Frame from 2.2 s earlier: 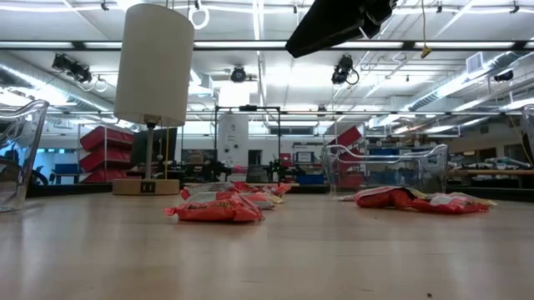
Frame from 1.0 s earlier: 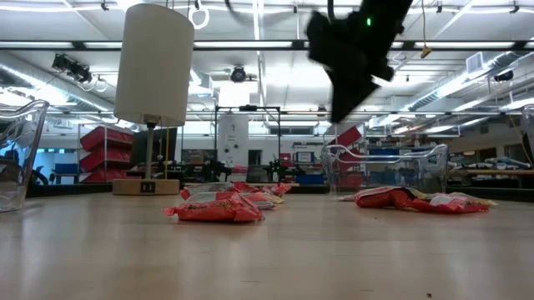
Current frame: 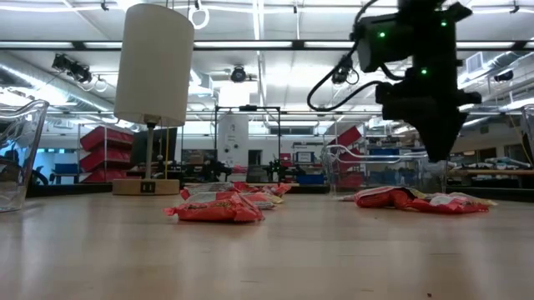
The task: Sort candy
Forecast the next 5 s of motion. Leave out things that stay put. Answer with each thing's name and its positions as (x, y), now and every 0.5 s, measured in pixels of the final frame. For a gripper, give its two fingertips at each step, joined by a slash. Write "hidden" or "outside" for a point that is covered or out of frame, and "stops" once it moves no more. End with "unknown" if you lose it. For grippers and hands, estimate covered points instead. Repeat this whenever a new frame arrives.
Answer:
robot's left gripper: outside outside outside (127, 11)/(123, 8) (158, 34)/(157, 36) (157, 52)/(156, 58) (169, 66)/(168, 70) (231, 84)/(226, 86) (250, 102)/(246, 103) (226, 90)/(221, 91) (211, 85)/(208, 85)
robot's right gripper: (437, 162)/(443, 159) (406, 165)/(413, 165) (336, 122)/(342, 126) (297, 92)/(301, 97) (295, 104)/(299, 106) (294, 106)/(298, 109) (313, 110)/(317, 113) (332, 109)/(335, 112) (327, 107)/(327, 108) (301, 115)/(302, 116) (270, 107)/(272, 108)

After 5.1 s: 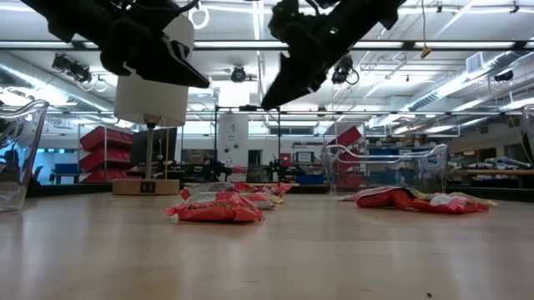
red wrapped candy bar: (209, 191) (209, 191) (209, 191) (209, 191) (208, 191) (207, 191) (207, 191) (207, 191) (207, 191) (208, 190) (220, 165)
robot's left gripper: (209, 86)/(205, 86) (196, 67)/(193, 66) (191, 62)/(188, 59) (186, 55)/(182, 51) (185, 56)/(181, 51) (185, 56)/(181, 51) (185, 56)/(181, 51) (183, 61)/(178, 57) stops
robot's right gripper: (262, 107)/(265, 108) (236, 141)/(240, 142) (233, 174)/(242, 176) (224, 193)/(235, 193) (225, 194)/(234, 194) (225, 194)/(233, 194) (224, 194)/(235, 194) (222, 191)/(234, 192) (224, 184)/(235, 185) (229, 197)/(235, 197) (234, 189)/(234, 189)

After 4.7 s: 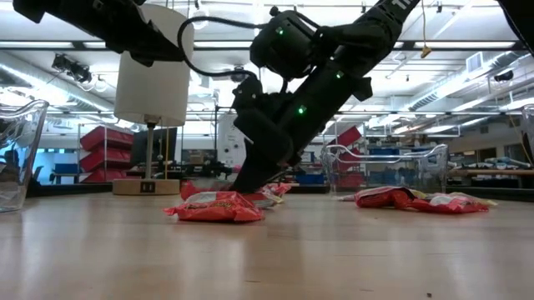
red wrapped candy bar: (209, 190) (227, 149) (300, 87) (335, 101) (356, 120) (353, 142) (352, 158) (363, 175) (372, 188) stops
robot's right gripper: (232, 195)/(233, 195) (249, 157)/(249, 157) (317, 92)/(317, 92) (362, 100)/(362, 100) (373, 118)/(373, 118) (359, 142)/(359, 142) (367, 160)/(367, 160) (376, 171)/(376, 171) (378, 172)/(380, 172) (372, 145)/(374, 146) (350, 100)/(353, 102)

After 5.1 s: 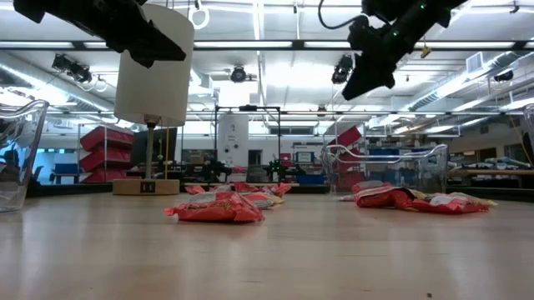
red wrapped candy bar: (385, 197) (385, 197) (385, 197) (385, 197) (385, 197) (384, 197) (348, 132) (279, 2) hidden hidden hidden
robot's left gripper: (184, 57)/(180, 53) (184, 58)/(180, 53) (184, 59)/(180, 54) (183, 59)/(179, 55) (184, 64)/(180, 59) (184, 73)/(180, 68) (187, 36)/(180, 29) outside outside outside outside
robot's right gripper: (343, 95)/(345, 98) (320, 81)/(323, 86) (355, 121)/(355, 123) (392, 173)/(391, 172) (405, 188)/(406, 186) (408, 202)/(408, 200) (387, 173)/(387, 173) outside outside outside outside

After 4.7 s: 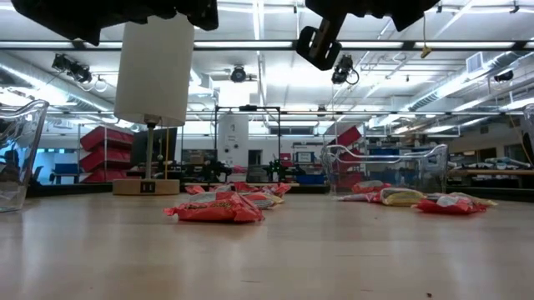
red wrapped candy bar: hidden hidden hidden hidden (363, 78) (385, 116) (392, 148) (402, 174) (407, 189) stops
robot's left gripper: outside outside outside outside outside outside outside outside (215, 3)/outside (217, 27)/(213, 20) (214, 36)/(209, 30)
robot's right gripper: outside outside outside (336, 34)/(336, 34) (372, 76)/(372, 76) (393, 117)/(393, 117) (399, 147)/(399, 147) (401, 155)/(402, 155) (396, 148)/(398, 149) (359, 89)/(360, 90) (354, 60)/(354, 62)

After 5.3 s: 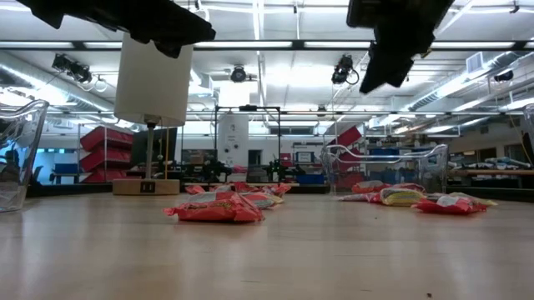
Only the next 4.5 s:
red wrapped candy bar: (450, 204) (451, 204) (451, 204) (452, 204) (450, 198) (344, 67) hidden hidden hidden hidden
robot's left gripper: (215, 35)/(210, 29) (214, 35)/(210, 29) (214, 35)/(210, 29) (214, 36)/(210, 31) (214, 37)/(210, 31) (220, 20)/(211, 12) outside outside outside outside
robot's right gripper: (364, 89)/(364, 91) (424, 165)/(422, 166) (429, 195)/(422, 193) (436, 210)/(428, 207) (431, 209)/(431, 208) (322, 53)/(322, 53) outside outside outside outside

